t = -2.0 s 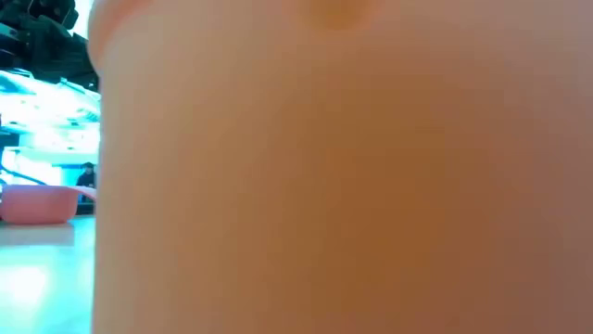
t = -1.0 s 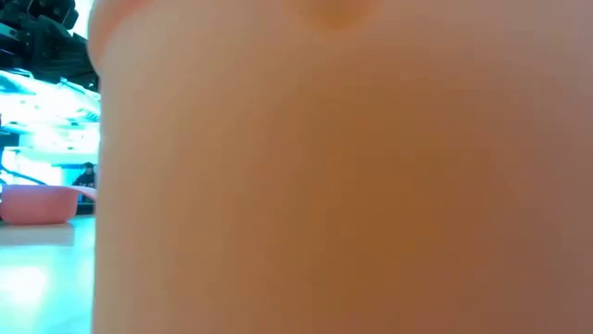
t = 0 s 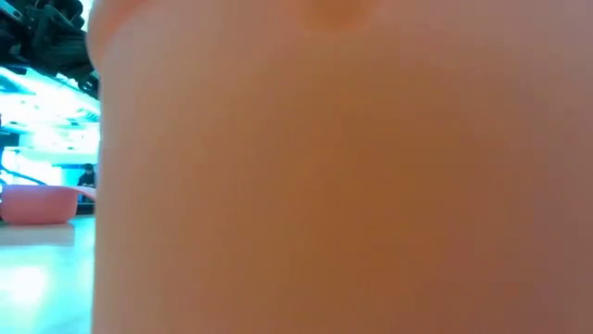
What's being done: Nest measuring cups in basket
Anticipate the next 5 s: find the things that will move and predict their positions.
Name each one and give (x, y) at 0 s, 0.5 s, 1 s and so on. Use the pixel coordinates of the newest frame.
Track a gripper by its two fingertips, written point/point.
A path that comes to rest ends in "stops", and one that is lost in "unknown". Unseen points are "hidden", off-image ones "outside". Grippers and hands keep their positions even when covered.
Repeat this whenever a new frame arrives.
robot's left gripper: (124, 53)/(123, 51) (150, 38)/(150, 37) outside outside outside outside outside (219, 29)/outside (261, 31)/outside (288, 115)/(304, 67) (292, 133)/(310, 88)
robot's right gripper: (465, 94)/(465, 94) (465, 94)/(465, 94) (464, 84)/(464, 84) (473, 12)/(472, 14) outside outside outside outside outside outside outside

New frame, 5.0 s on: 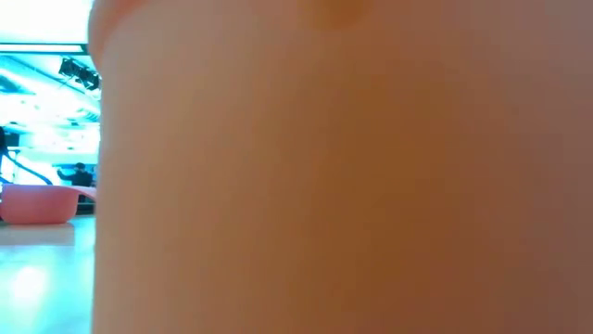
orange measuring cup: (345, 167) (345, 167) (366, 176) (385, 185) (399, 197) (411, 207) (418, 207) stops
robot's left gripper: (292, 133)/(310, 88) (283, 205)/(302, 173) (319, 225)/(323, 222) (340, 216)/(342, 216) (338, 217)/(350, 211) (380, 165)/(396, 149) (343, 41)/(348, 31) (261, 9)/(261, 9) (159, 11)/(159, 11) outside outside
robot's right gripper: outside outside outside outside outside outside outside outside outside (389, 8)/(389, 9) outside

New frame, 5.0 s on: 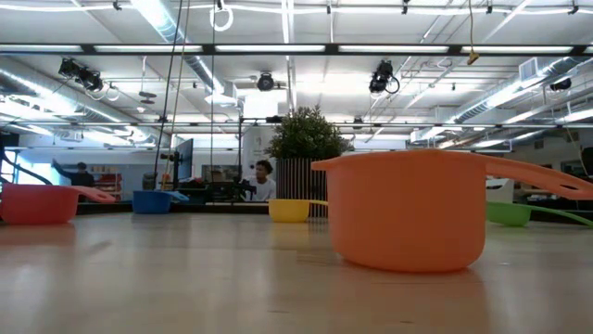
robot's left gripper: outside (97, 7)/(97, 7) (136, 38)/(140, 37) (137, 67)/(153, 66) (150, 86)/(165, 85) (141, 114)/(154, 115) (139, 147)/(153, 146) (148, 150)/(162, 148) (153, 173)/(167, 173) (148, 172)/(156, 174) (147, 172)/(154, 174)
robot's right gripper: outside outside outside outside outside (341, 14)/(341, 14) (341, 16)/(341, 16) (341, 25)/(342, 25) (343, 33)/(343, 34) stops

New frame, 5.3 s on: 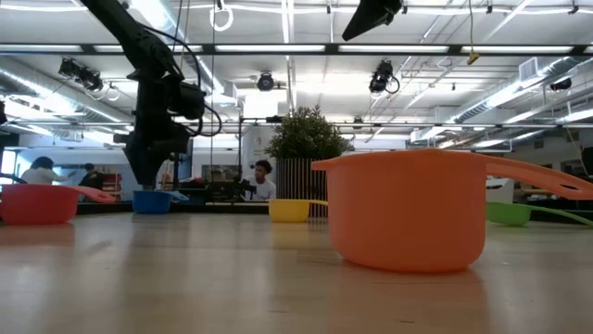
blue measuring cup: (155, 201) (155, 201) (155, 201) (155, 201) (155, 201) (155, 201) (152, 194) (149, 186) (162, 145) (195, 67) (197, 40)
robot's left gripper: (143, 182)/(151, 184) (147, 183)/(154, 186) (146, 182)/(153, 186) (139, 188)/(147, 191) (141, 189)/(147, 192) (150, 181)/(152, 186) (149, 195)/(151, 200) (149, 198)/(149, 199) (176, 146)/(176, 147) (208, 60)/(208, 59) (207, 38)/(208, 37)
robot's right gripper: (343, 37)/(344, 37) (344, 37)/(344, 37) (344, 37)/(344, 37) (344, 40)/(345, 40) (346, 44)/(346, 44) (347, 46)/(347, 46) (347, 47)/(347, 47) (347, 47)/(347, 47) (353, 38)/(353, 38) outside outside

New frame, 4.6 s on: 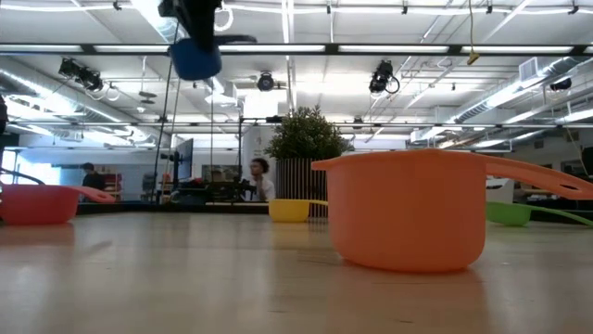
orange measuring cup: (418, 207) (418, 207) (418, 207) (415, 207) (402, 206) (370, 204) (305, 198) (301, 202) stops
blue measuring cup: (199, 57) (206, 42) (276, 53) (335, 49) (356, 83) (354, 119) (299, 147) (300, 173) (300, 188) stops
robot's left gripper: (207, 52)/(208, 52) (212, 43)/(213, 42) (297, 39)/(299, 37) (368, 18)/(370, 14) (418, 41)/(421, 37) (381, 108)/(384, 106) (326, 138)/(334, 131) (319, 122)/(330, 110) (251, 22)/(252, 22) (130, 5)/(130, 5) (43, 49)/(43, 49)

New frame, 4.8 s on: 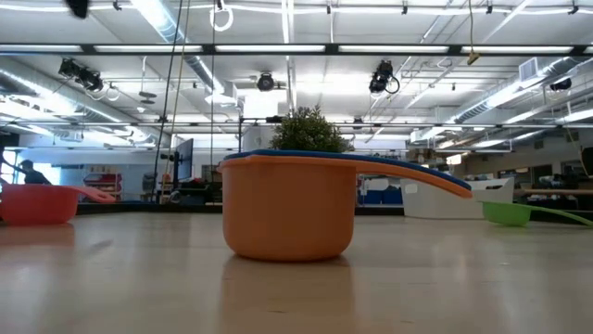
red measuring cup: (44, 203) (44, 203) (44, 203) (44, 203) (44, 203) (44, 203) (44, 203) (40, 203) (36, 204) (36, 198) (113, 97)
robot's left gripper: (76, 20)/(76, 20) (24, 77)/(25, 77) (3, 108)/(4, 107) (22, 119)/(26, 116) (44, 146)/(50, 146) (22, 165)/(27, 167) (22, 170)/(29, 171) (23, 185)/(27, 187) (30, 195)/(31, 197) (28, 205)/(28, 205) (119, 82)/(119, 82)

